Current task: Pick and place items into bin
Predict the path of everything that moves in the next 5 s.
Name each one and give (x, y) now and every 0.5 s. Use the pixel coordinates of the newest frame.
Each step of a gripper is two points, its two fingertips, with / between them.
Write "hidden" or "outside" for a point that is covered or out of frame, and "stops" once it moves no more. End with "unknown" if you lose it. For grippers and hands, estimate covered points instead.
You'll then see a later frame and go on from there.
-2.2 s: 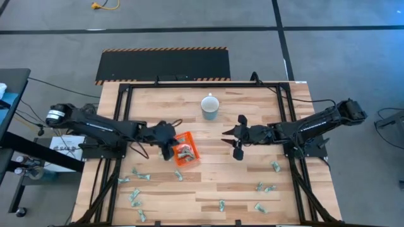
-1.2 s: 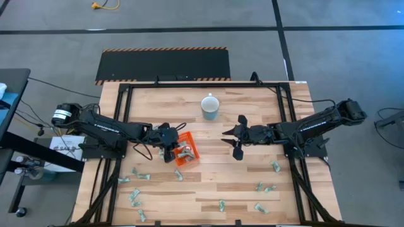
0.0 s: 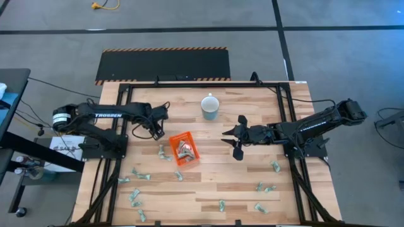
green wrapped candy: hidden hidden hidden hidden (182, 133) (184, 144) stops
robot's left gripper: (153, 123)/(156, 128) (152, 127)/(156, 133) (154, 130)/(155, 133) (159, 128)/(159, 128) (179, 131)/(179, 131) (183, 146)/(183, 146) (183, 144)/(184, 147) (184, 142)/(184, 147) (182, 132)/(182, 138) (181, 135)/(181, 141) (181, 135)/(181, 141)
robot's right gripper: (221, 139)/(222, 134) (221, 139)/(222, 134) (221, 139)/(222, 134) (221, 139)/(222, 134) (221, 139)/(222, 134) (221, 139)/(222, 134) (221, 139)/(222, 134) (227, 142)/(229, 138) (250, 153)/(253, 150) (268, 166)/(272, 164) (273, 164)/(277, 161)

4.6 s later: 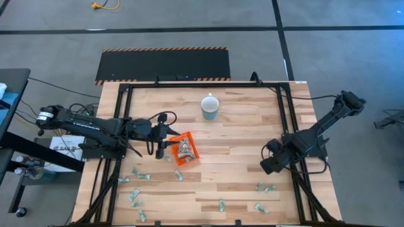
green wrapped candy: hidden hidden hidden hidden hidden hidden hidden (199, 149) (193, 148) (187, 146) (187, 147)
robot's left gripper: (181, 135)/(181, 141) (181, 135)/(181, 141) (181, 135)/(181, 142) (181, 135)/(181, 142) (180, 136)/(180, 142) (180, 136)/(180, 142) (179, 136)/(179, 142) (170, 139)/(171, 144) (160, 142)/(161, 147) (160, 143)/(162, 148) (159, 150)/(163, 153)
robot's right gripper: (271, 165)/(274, 163) (274, 164)/(278, 162) (274, 168)/(278, 165) (273, 170)/(279, 166) (274, 170)/(274, 169) (257, 163)/(257, 163) (216, 151)/(216, 151) (194, 149)/(194, 149) (186, 152)/(186, 150) (191, 147)/(190, 142) (207, 137)/(207, 131)

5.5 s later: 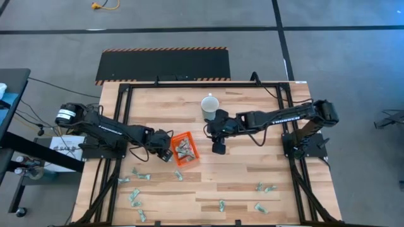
robot's left gripper: (162, 150)/(166, 153) (162, 149)/(166, 152) (154, 145)/(158, 148) (161, 149)/(165, 152) (161, 144)/(166, 146) (162, 144)/(164, 148) (161, 138)/(160, 144) (162, 140)/(161, 145) (163, 141)/(163, 142) (165, 137)/(165, 137) (180, 143)/(180, 143)
robot's right gripper: (207, 137)/(208, 132) (208, 138)/(208, 133) (208, 139)/(208, 134) (208, 139)/(209, 134) (209, 140)/(209, 134) (210, 140)/(210, 134) (211, 140)/(211, 134) (211, 140)/(211, 134) (211, 140)/(211, 134) (214, 140)/(214, 135) (218, 141)/(218, 136)

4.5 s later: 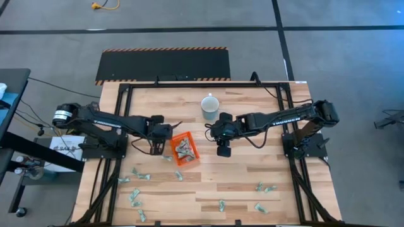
green wrapped candy: hidden (178, 143) (182, 150) stops
robot's left gripper: (165, 137)/(165, 137) (180, 143)/(180, 143) (183, 148)/(183, 148) (183, 146)/(183, 149) (182, 145)/(182, 150) (182, 145)/(181, 150) (182, 145)/(182, 150) (182, 145)/(182, 150) (182, 145)/(181, 150) (176, 137)/(176, 142) (168, 135)/(168, 141)
robot's right gripper: (214, 140)/(214, 135) (218, 141)/(218, 136) (226, 144)/(227, 139) (245, 158)/(247, 152) (260, 180)/(260, 174) (265, 187)/(265, 182) (262, 193)/(260, 187) (260, 191)/(258, 186) (259, 188)/(259, 187) (241, 172)/(241, 172) (196, 157)/(196, 157)

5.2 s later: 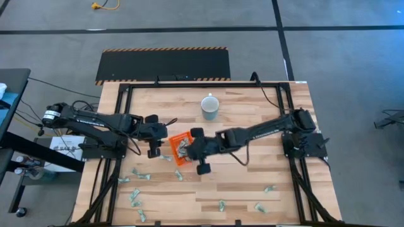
green wrapped candy: (166, 158) (166, 158) (166, 158) (166, 158) (166, 158) hidden hidden hidden hidden (181, 148) (181, 146)
robot's left gripper: (164, 138)/(165, 143) (161, 146)/(162, 151) (164, 150)/(164, 155) (164, 152)/(163, 159) (164, 154)/(163, 161) (164, 154)/(163, 160) (164, 157)/(164, 157) (167, 162)/(167, 162) (176, 148)/(176, 148) (179, 144)/(179, 144) (179, 140)/(178, 144)
robot's right gripper: (188, 155)/(188, 155) (185, 152)/(185, 151) (185, 153)/(184, 148) (205, 144)/(205, 139) (227, 147)/(228, 143) (227, 146)/(228, 142) (227, 146)/(228, 142) (227, 146)/(228, 142) (227, 146)/(228, 142) (228, 146)/(229, 142) (230, 148)/(231, 144)

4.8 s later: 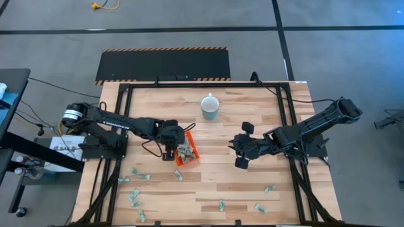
green wrapped candy: (270, 189) (270, 189) (270, 189) (270, 189) hidden hidden hidden hidden hidden hidden (189, 149)
robot's left gripper: (179, 143)/(179, 145) (176, 140)/(176, 144) (176, 140)/(176, 144) (176, 140)/(176, 144) (176, 139)/(176, 144) (176, 139)/(176, 144) (176, 140)/(176, 144) (171, 140)/(171, 145) (164, 151)/(164, 155) (168, 156)/(168, 161) (171, 169)/(170, 174)
robot's right gripper: (229, 146)/(229, 143) (247, 163)/(247, 160) (269, 183)/(269, 180) (272, 187)/(272, 183) (273, 189)/(273, 185) (273, 191)/(273, 183) (271, 190)/(271, 187) (267, 182)/(267, 182) (230, 162)/(230, 162) (196, 152)/(196, 152) (189, 151)/(189, 150)

